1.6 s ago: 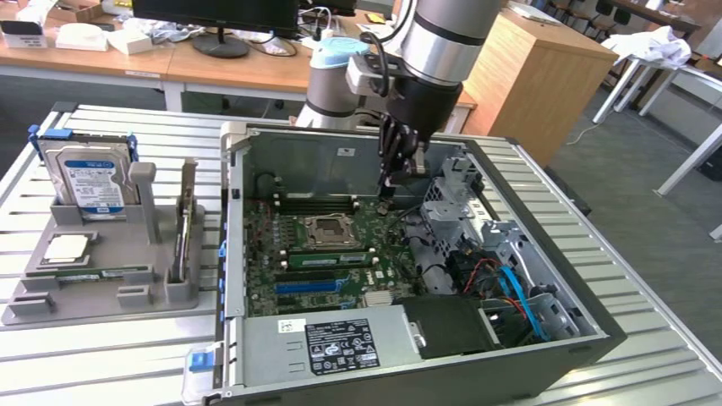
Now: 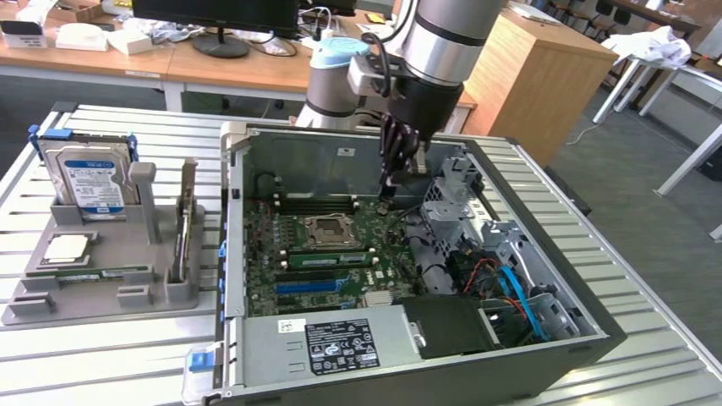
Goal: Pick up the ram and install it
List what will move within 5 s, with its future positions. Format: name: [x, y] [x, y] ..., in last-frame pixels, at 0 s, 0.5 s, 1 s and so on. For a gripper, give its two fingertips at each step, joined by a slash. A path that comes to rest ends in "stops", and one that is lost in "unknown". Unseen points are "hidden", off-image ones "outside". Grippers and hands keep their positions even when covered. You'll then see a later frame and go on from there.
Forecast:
gripper: [384, 194]/[384, 194] [383, 198]/[383, 198] [380, 206]/[380, 207] [379, 210]/[379, 210] [378, 213]/[378, 213] [378, 215]/[378, 215] [377, 217]/[377, 217] [376, 219]/[376, 219] stops

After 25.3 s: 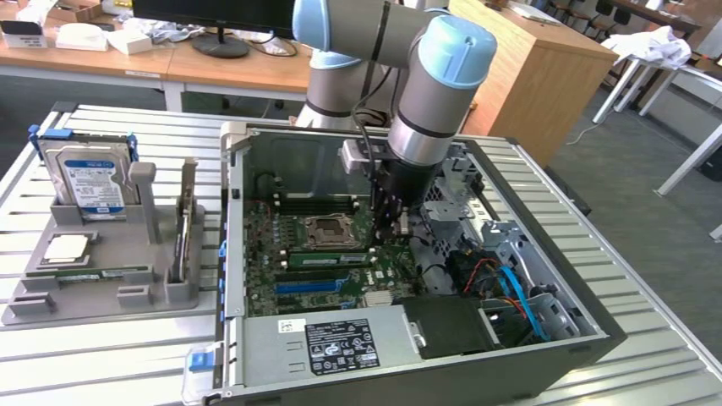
gripper: [375, 244]/[375, 244] [372, 244]/[372, 244] [366, 244]/[366, 244] [358, 244]/[359, 244] [350, 244]/[350, 244] [343, 245]/[343, 245] [336, 245]/[336, 245] [330, 245]/[330, 245] [324, 245]/[324, 245] [319, 246]/[319, 246] [315, 246]/[315, 246]

